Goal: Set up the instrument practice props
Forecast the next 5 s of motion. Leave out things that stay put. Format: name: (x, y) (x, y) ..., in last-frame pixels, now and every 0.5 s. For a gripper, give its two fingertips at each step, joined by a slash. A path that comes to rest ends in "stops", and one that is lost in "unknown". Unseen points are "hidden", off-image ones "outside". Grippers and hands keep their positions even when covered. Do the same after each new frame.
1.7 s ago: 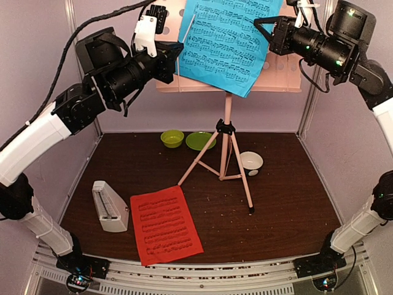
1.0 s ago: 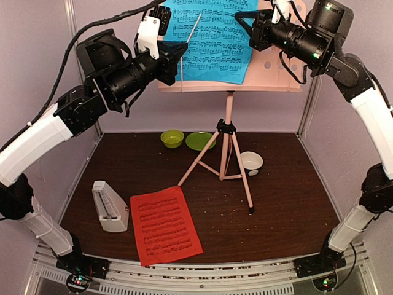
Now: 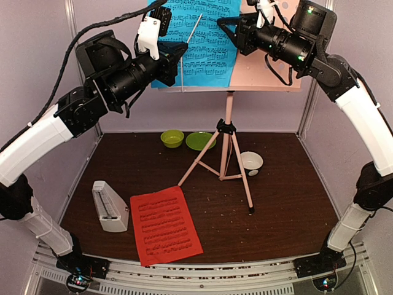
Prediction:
blue sheet music: (193, 41) (190, 41) (186, 41) (183, 41) stops
red sheet music: (165, 226) (165, 226) (165, 226) (165, 226) (165, 226) (165, 226) (165, 226) (165, 225) (180, 223) (194, 221) (197, 222)
robot's left gripper: (187, 46)/(187, 46) (186, 46)/(186, 46) (178, 44)/(192, 50) (173, 39)/(194, 48) (119, 69)/(142, 71) (135, 161)/(155, 169) (148, 185)/(167, 192) (148, 216)/(164, 223) (174, 219)/(185, 228) (181, 223)/(189, 233) (182, 224)/(188, 236)
robot's right gripper: (220, 22)/(226, 19) (217, 21)/(238, 16) (218, 16)/(247, 11) (227, 16)/(257, 12) (259, 44)/(281, 44) (250, 135)/(266, 131) (230, 174)/(246, 170) (208, 205)/(225, 199) (206, 211)/(221, 207) (205, 212)/(218, 208) (200, 198)/(211, 195)

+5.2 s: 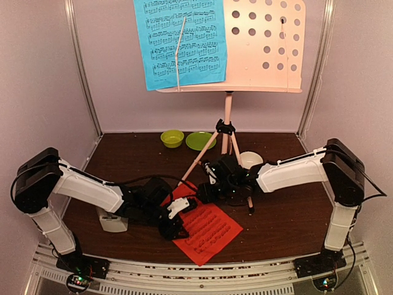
red sheet music: (198, 222) (198, 222) (196, 223) (195, 224) (194, 224) (194, 223) (193, 221) (192, 221) (190, 220) (186, 215) (177, 190)
robot's left gripper: (182, 224)/(188, 236) (182, 225)/(187, 237) (178, 221)/(184, 235) (159, 205)/(173, 215) (144, 211)/(162, 212) (150, 214)/(167, 212) (164, 204)/(178, 202) (161, 207)/(175, 200) (157, 209)/(167, 205) (159, 196)/(159, 196) (155, 181)/(155, 181)
robot's right gripper: (197, 196)/(208, 193) (188, 194)/(203, 190) (187, 195)/(201, 190) (199, 189)/(212, 186) (212, 219)/(222, 216) (207, 228)/(216, 224) (203, 228)/(212, 225) (198, 227)/(207, 224) (199, 228)/(208, 225) (206, 220)/(221, 214) (224, 205)/(238, 193)

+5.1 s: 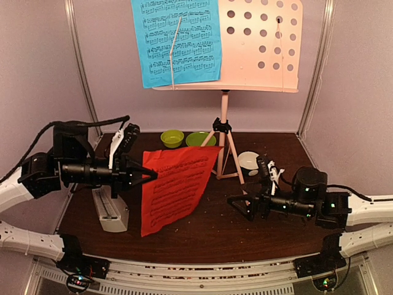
red sheet music: (175, 185) (192, 170) (210, 155) (233, 123) (238, 85) (243, 46) (219, 28) (223, 31) (223, 29) (241, 31) (255, 34)
robot's left gripper: (156, 175)/(157, 175) (169, 155)/(169, 155) (174, 133)/(174, 133) (192, 108)/(197, 118) (214, 69)/(214, 69) (213, 18)/(213, 18) outside (195, 1)/(195, 1) outside (209, 3)/(209, 3) (230, 7)/(230, 7)
robot's right gripper: (228, 200)/(241, 187) (231, 180)/(244, 164) (250, 143)/(250, 143) (280, 118)/(280, 117) (301, 88)/(301, 88) (301, 50)/(308, 52) (289, 24)/(299, 30) (268, 36)/(276, 40) (274, 40)/(275, 40) stops

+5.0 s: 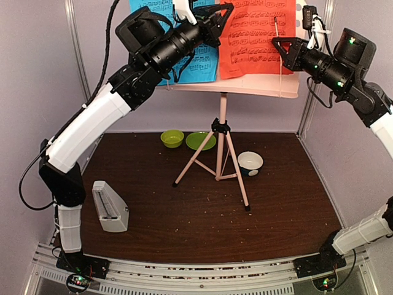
red sheet music: (256, 34) (259, 39) (262, 44) stops
robot's left gripper: (230, 7)/(230, 7) (231, 11)/(231, 11) (237, 22)/(237, 22) (232, 20)/(239, 23) (229, 19)/(241, 24) (217, 11)/(240, 21) (202, 12)/(229, 22) (164, 46)/(189, 52) (106, 129)/(131, 123) (84, 186)/(111, 181) (91, 194)/(117, 192)
robot's right gripper: (273, 40)/(274, 41) (275, 41)/(275, 41) (274, 42)/(274, 42) (273, 42)/(275, 43) (274, 44)/(281, 45) (277, 42)/(292, 45) (288, 40)/(307, 46) (303, 68)/(321, 74) (289, 126)/(307, 130) (270, 167)/(288, 168) (267, 164)/(284, 166)

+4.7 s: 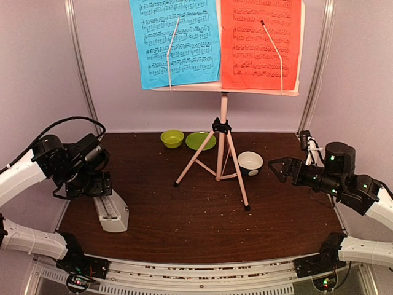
white metronome: (111, 208) (111, 208) (131, 201) (157, 200) (178, 209) (181, 212) (181, 211) (181, 211) (198, 213) (208, 215) (208, 215)
robot's left gripper: (82, 193)/(109, 190) (98, 192)/(118, 192) (109, 189)/(123, 188) (156, 181)/(172, 183) (170, 192)/(186, 194) (167, 185)/(195, 187) (122, 186)/(144, 179) (137, 215)/(150, 212) (174, 229)/(185, 230) (171, 227)/(181, 228) (160, 220)/(171, 221)
robot's right gripper: (269, 164)/(286, 166) (265, 165)/(282, 167) (260, 167)/(278, 169) (256, 170)/(275, 170) (256, 175)/(274, 174) (260, 179)/(278, 177) (247, 189)/(267, 187) (234, 192)/(255, 192) (227, 185)/(250, 186) (203, 191)/(231, 187) (192, 212)/(221, 203)

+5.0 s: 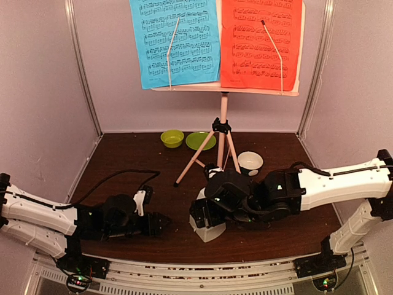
white metronome: (208, 215) (208, 215) (208, 215) (208, 217) (207, 222) stops
robot's left gripper: (160, 219)/(171, 220) (160, 218)/(171, 220) (157, 213)/(171, 219) (160, 212)/(176, 228) (173, 217)/(186, 239) (185, 222)/(195, 246) (187, 224)/(196, 245) (188, 225)/(195, 241) stops
robot's right gripper: (191, 210)/(221, 202) (192, 209)/(221, 201) (194, 200)/(215, 195) (200, 201)/(216, 196) (201, 205)/(217, 199) stops

